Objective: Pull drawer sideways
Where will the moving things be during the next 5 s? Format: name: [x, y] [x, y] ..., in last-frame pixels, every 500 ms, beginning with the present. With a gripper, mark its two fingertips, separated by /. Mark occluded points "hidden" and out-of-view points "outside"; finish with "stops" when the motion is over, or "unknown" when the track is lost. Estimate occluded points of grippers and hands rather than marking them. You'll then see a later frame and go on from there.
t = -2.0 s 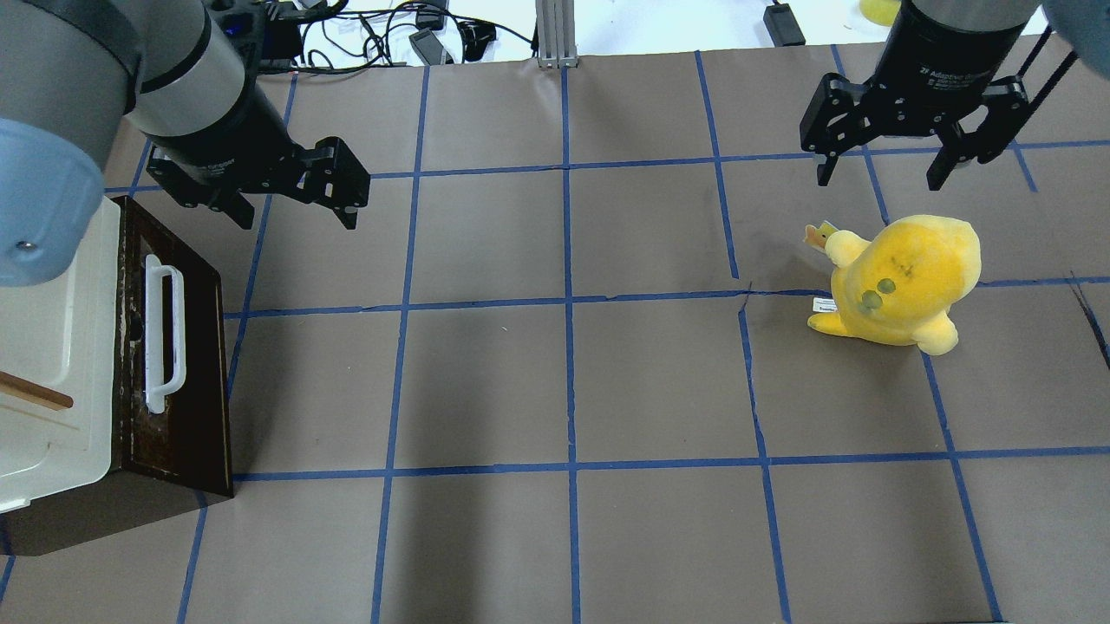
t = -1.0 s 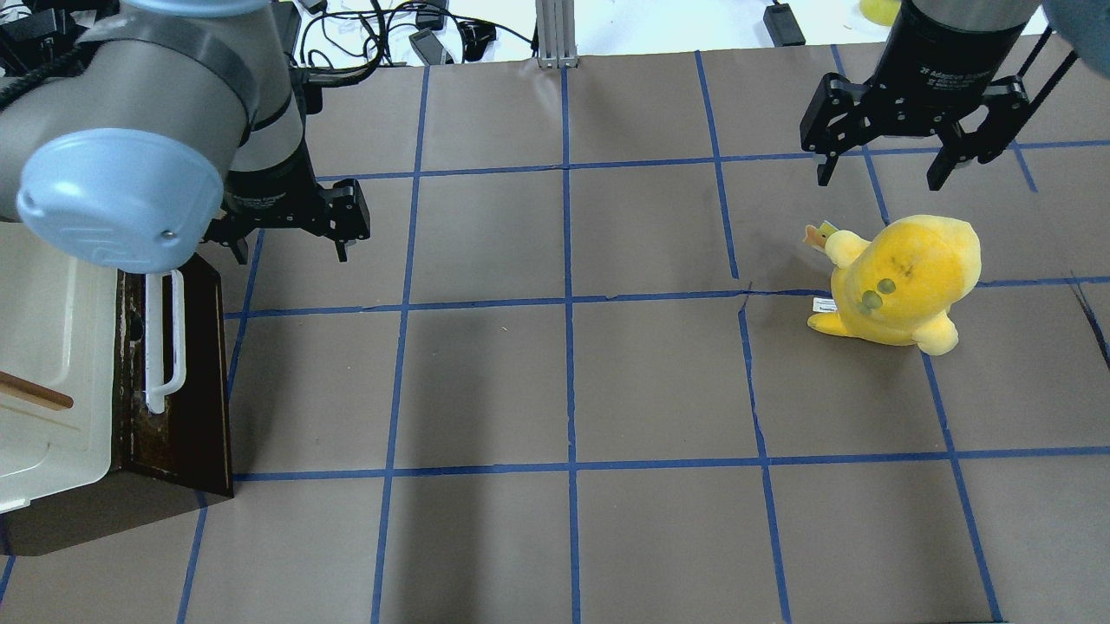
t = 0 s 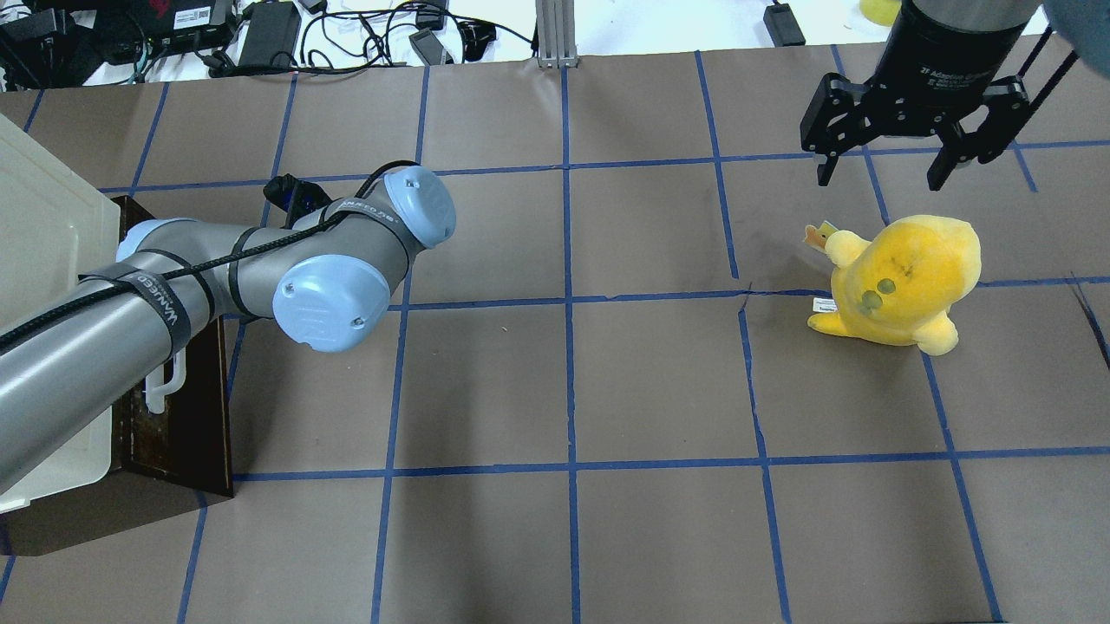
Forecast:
robot's left gripper: [171, 287]/[241, 316] [162, 279]/[222, 313] [154, 278]/[208, 312] [152, 291]/[195, 318] [153, 299]/[183, 317] [155, 301]/[179, 315] [159, 303]/[173, 312] [164, 302]/[176, 310] [167, 300]/[180, 308] [179, 292]/[191, 300] [191, 286]/[203, 294]

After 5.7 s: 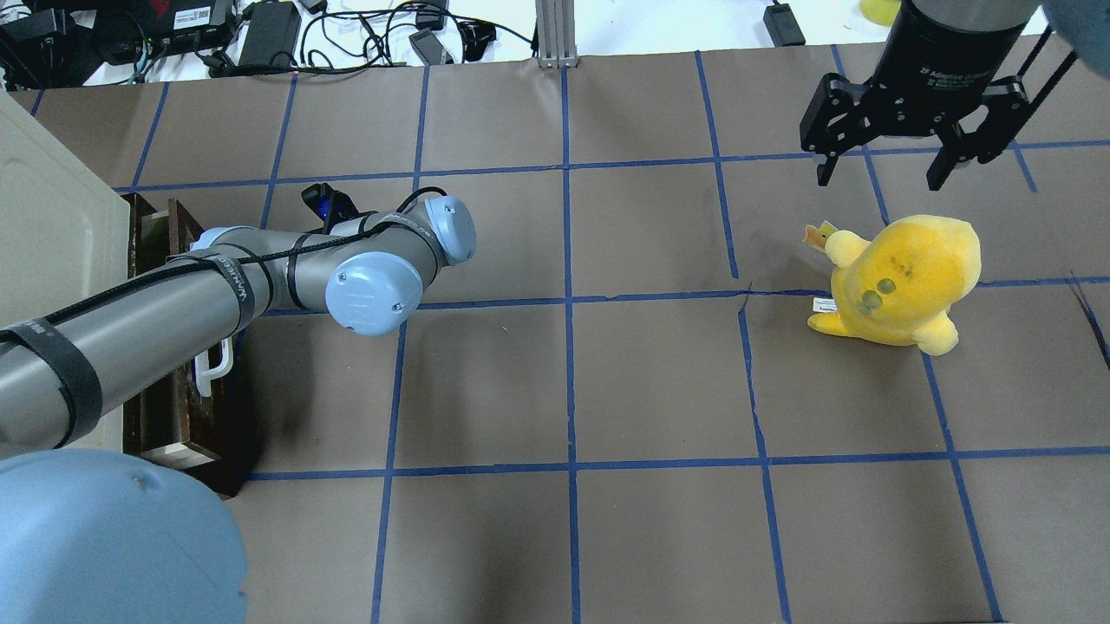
robot's left gripper: [212, 283]/[223, 291] [214, 278]/[226, 286] [226, 275]/[229, 277] [228, 279]/[230, 281] [205, 269]/[248, 299] [188, 277]/[238, 311] [199, 293]/[214, 302] [199, 290]/[212, 298] [200, 287]/[213, 295] [204, 287]/[217, 295] [211, 282]/[223, 290]

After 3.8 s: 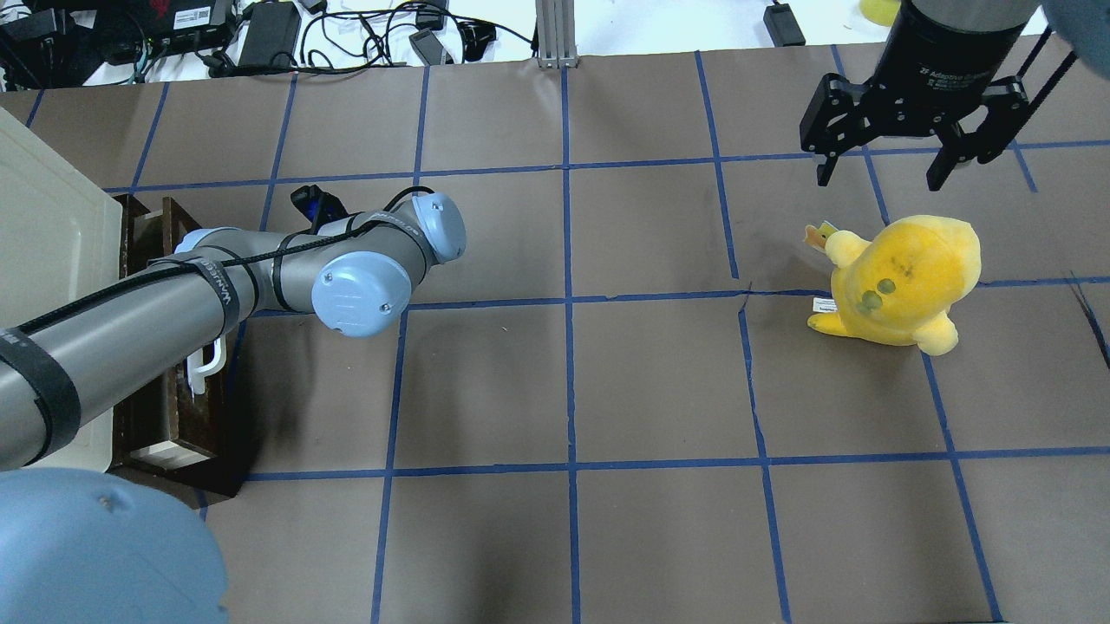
robot's left gripper: [199, 288]/[212, 296] [202, 287]/[214, 295] [207, 286]/[219, 294] [215, 281]/[227, 289] [226, 279]/[238, 287] [229, 273]/[240, 281] [236, 272]/[248, 280] [244, 270]/[256, 278] [250, 265]/[262, 273] [246, 257]/[271, 275] [266, 217]/[330, 255]

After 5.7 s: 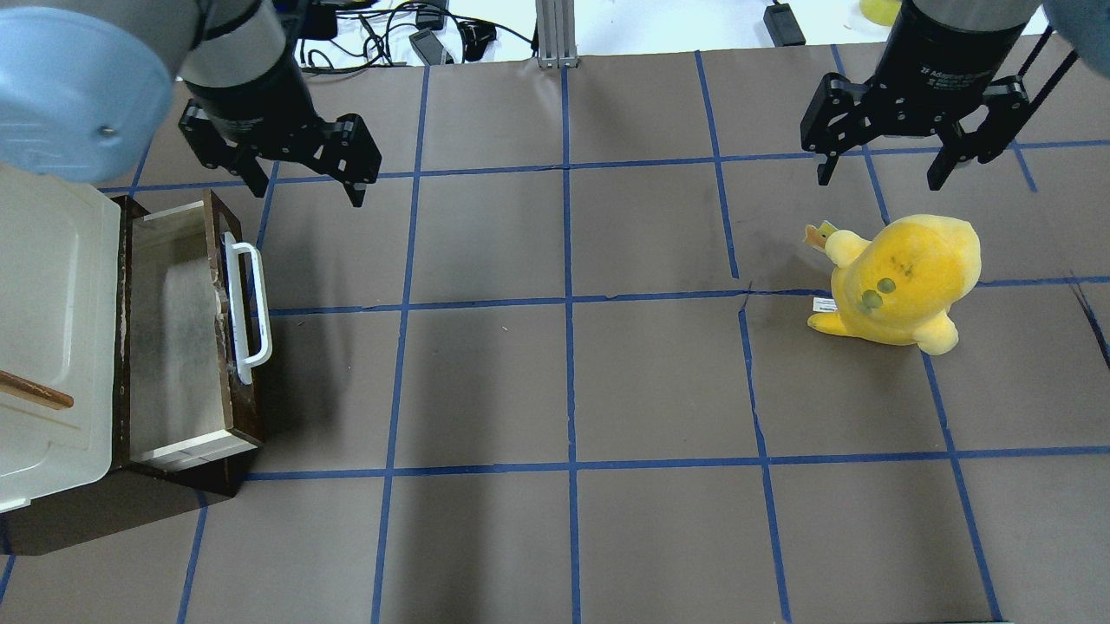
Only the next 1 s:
robot's left gripper: [270, 192]/[358, 200] [199, 195]/[293, 197] [197, 194]/[291, 196]

